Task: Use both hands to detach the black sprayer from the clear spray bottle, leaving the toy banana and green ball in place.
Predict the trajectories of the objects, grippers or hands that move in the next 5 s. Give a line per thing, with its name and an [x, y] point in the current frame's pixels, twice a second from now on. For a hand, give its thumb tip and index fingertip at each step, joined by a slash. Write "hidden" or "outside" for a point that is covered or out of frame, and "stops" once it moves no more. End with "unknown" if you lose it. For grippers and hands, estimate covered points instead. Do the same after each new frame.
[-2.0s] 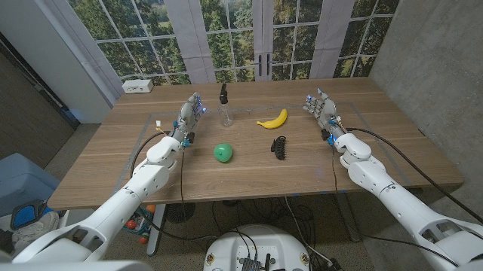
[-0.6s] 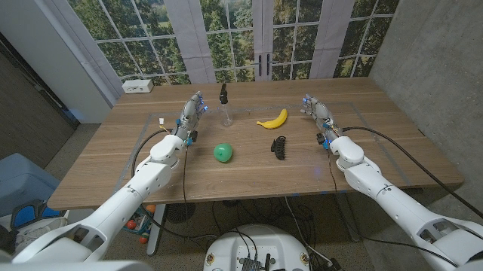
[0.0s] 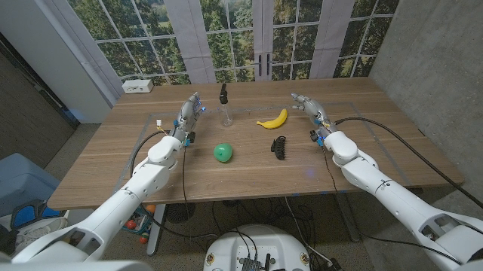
right robot hand: [296, 99]/[292, 94] [289, 96]/[284, 93] [278, 102]/[275, 93] [265, 101]/[269, 93] [257, 105]/[262, 94] [250, 107]/[255, 95] [245, 108]/[249, 96] [240, 110]/[244, 98] [235, 111]/[240, 99] [232, 111]/[235, 99] [228, 112]/[229, 101]

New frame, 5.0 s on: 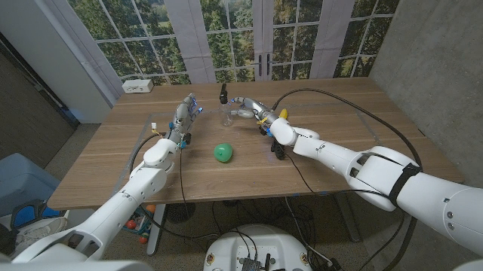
black sprayer head: [223, 95] [223, 95] [222, 95] [221, 95] [223, 94] [221, 93] [223, 89] [226, 84] [231, 83] [236, 84] [238, 85]
clear spray bottle: [226, 115] [225, 115] [225, 116] [224, 116] [224, 115] [224, 115] [229, 110] [235, 105] [241, 104] [248, 105] [251, 106]
left robot hand: [190, 98]/[192, 94] [190, 98]/[192, 94] [190, 98]/[192, 94] [189, 99]/[192, 94] [189, 99]/[192, 95] [189, 99]/[192, 95] [197, 97]/[195, 93] [205, 95]/[201, 90] [211, 93]/[205, 83] [217, 91]/[208, 75] [218, 89]/[211, 71]
right robot hand: [228, 112]/[229, 101] [225, 114]/[227, 103] [222, 115]/[225, 105] [220, 115]/[222, 107] [222, 113]/[219, 109] [224, 112]/[218, 110] [229, 110]/[225, 106] [235, 108]/[232, 100] [241, 108]/[239, 98] [246, 109]/[247, 99] [248, 110]/[250, 99]

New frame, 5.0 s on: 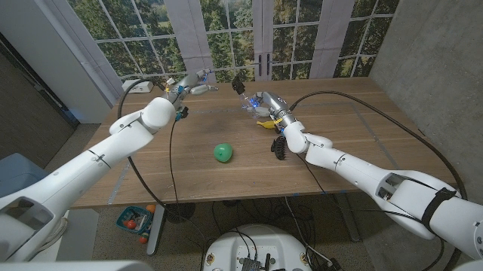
black sprayer head: [238, 85] [235, 86] [235, 85] [235, 84] [238, 82] [241, 83] [248, 82] [252, 82] stops
clear spray bottle: [251, 106] [249, 107] [248, 106] [249, 104] [252, 101] [256, 99] [263, 100] stops
left robot hand: [218, 89]/[211, 71] [225, 89]/[217, 71] [229, 88]/[232, 72] [235, 92]/[233, 74] [237, 89]/[238, 79] [235, 92]/[243, 90] [235, 94]/[243, 90] [239, 92]/[243, 81] [243, 87]/[243, 68] [242, 87]/[242, 75] [241, 87]/[250, 88]
right robot hand: [248, 110]/[250, 99] [246, 111]/[248, 99] [245, 111]/[248, 99] [245, 109]/[249, 97] [246, 106]/[253, 91] [248, 103]/[257, 89] [256, 102]/[265, 88] [259, 101]/[268, 88] [258, 100]/[268, 87] stops

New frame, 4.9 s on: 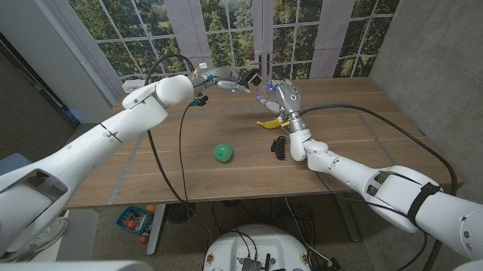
black sprayer head: [251, 78] [251, 79] [248, 79] [246, 79] [246, 81] [248, 78] [246, 73] [240, 61] [232, 52] [222, 53] [215, 61]
clear spray bottle: [266, 97] [266, 99] [264, 99] [262, 100] [264, 100] [264, 98] [264, 93] [267, 92] [272, 91] [279, 92] [286, 95]
left robot hand: [240, 87]/[248, 90] [246, 91]/[254, 84] [246, 89]/[248, 78] [247, 87]/[243, 72] [251, 84]/[244, 61] [248, 86]/[244, 70] [246, 79]/[243, 66] [241, 68]/[235, 54] [233, 60]/[227, 45] [224, 60]/[219, 45] [217, 67]/[213, 53]
right robot hand: [257, 97]/[267, 84] [258, 99]/[268, 86] [256, 102]/[265, 89] [256, 104]/[264, 91] [258, 105]/[267, 89] [257, 101]/[266, 87] [257, 99]/[268, 86] [261, 99]/[271, 86] [264, 98]/[275, 87] [271, 99]/[281, 89] [282, 102]/[289, 92]

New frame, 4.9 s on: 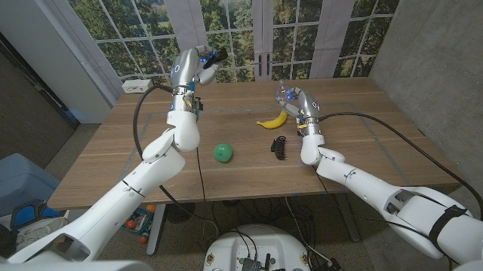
black sprayer head: [216, 59] [211, 69] [209, 80] [209, 90] [210, 98] [211, 106] [212, 115] [213, 123] [214, 132] stops
clear spray bottle: [284, 94] [294, 97] [304, 100] [309, 105] [310, 109] stops
left robot hand: [218, 65]/[214, 51] [214, 76]/[209, 61] [211, 87]/[206, 73] [210, 96]/[205, 84] [210, 104]/[206, 92] [210, 113]/[207, 101] [211, 118]/[209, 105] [213, 119]/[210, 104] [215, 121]/[212, 102] [220, 116]/[211, 95] [225, 110]/[209, 87]
right robot hand: [280, 102]/[287, 91] [289, 104]/[297, 95] [300, 108]/[308, 98] [302, 111]/[309, 101] [304, 113]/[309, 104] [305, 114]/[309, 107] [307, 116]/[308, 109] [307, 117]/[307, 109] [307, 119]/[305, 108] [304, 117]/[301, 105] [301, 113]/[298, 100]

